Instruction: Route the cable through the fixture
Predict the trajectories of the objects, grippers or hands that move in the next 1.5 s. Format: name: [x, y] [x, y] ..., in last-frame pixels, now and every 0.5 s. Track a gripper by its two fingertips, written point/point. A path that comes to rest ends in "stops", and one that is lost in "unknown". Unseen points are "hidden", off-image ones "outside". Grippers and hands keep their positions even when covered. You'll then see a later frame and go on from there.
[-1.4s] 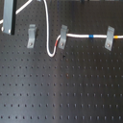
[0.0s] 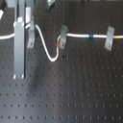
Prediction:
white cable with colored bands: [57, 48] [57, 43] [57, 39] [57, 38]
robot gripper: [33, 29]/[32, 26] [29, 27]/[28, 23] [26, 26]/[25, 23] [24, 29]/[23, 25]

